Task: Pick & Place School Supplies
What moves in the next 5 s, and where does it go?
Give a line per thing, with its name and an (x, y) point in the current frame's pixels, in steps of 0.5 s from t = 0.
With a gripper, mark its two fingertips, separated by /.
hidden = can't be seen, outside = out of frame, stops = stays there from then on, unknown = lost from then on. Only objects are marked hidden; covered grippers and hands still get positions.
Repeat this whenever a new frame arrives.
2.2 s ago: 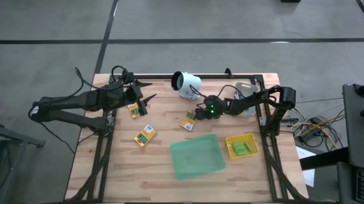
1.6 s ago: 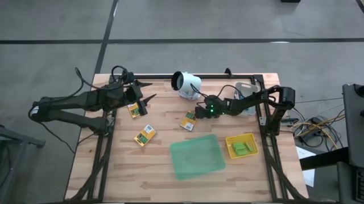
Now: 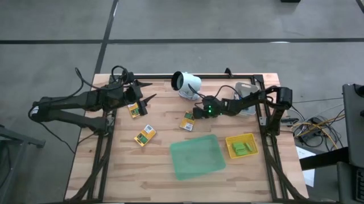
yellow stationery pack: (188, 121) (187, 122) (185, 123) (187, 123) (186, 124) (185, 125) (187, 122) (193, 119) (199, 130) (206, 142) (211, 154)
robot's right gripper: (194, 116)/(197, 116) (194, 117)/(196, 117) (195, 117)/(195, 117) (195, 116)/(195, 116) (194, 116)/(194, 116) (192, 117)/(192, 117) (191, 115)/(191, 115) (193, 112)/(193, 112) (198, 114)/(198, 114) (207, 135)/(207, 135) (215, 151)/(215, 151)

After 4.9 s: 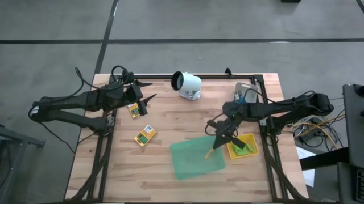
yellow stationery pack: (211, 152) (213, 161) (212, 160) stops
robot's right gripper: (214, 148)/(214, 148) (213, 161)/(213, 161) (206, 164)/(206, 164) (200, 158)/(200, 158) (193, 149)/(193, 149) (196, 124)/(196, 124) (205, 109)/(205, 105) (215, 92)/(220, 85) (214, 98)/(218, 91) (214, 102)/(217, 94) (213, 102)/(217, 94)

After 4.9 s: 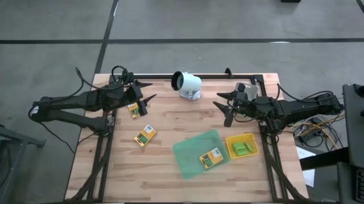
robot's left gripper: (152, 84)/(156, 94) (143, 102)/(148, 107) (139, 115)/(145, 114) (144, 127)/(150, 124) (146, 138)/(152, 134) (137, 145)/(144, 141) (135, 148)/(142, 143) (134, 148)/(141, 143) (137, 144)/(142, 140) (138, 143)/(141, 141) (140, 141)/(140, 141)

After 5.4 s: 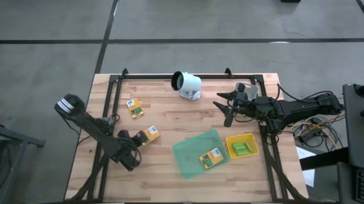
yellow stationery pack: (148, 136) (162, 132) (175, 127) (186, 125) (191, 134) (196, 143) (197, 147) (196, 148) stops
robot's left gripper: (142, 140)/(142, 140) (146, 130)/(146, 130) (162, 126)/(162, 126) (181, 128)/(181, 128) (190, 137)/(190, 137) (194, 145)/(194, 145) (193, 148)/(193, 149) (192, 148)/(194, 149) (189, 149)/(193, 151) (184, 154)/(188, 155) (182, 130)/(187, 131)

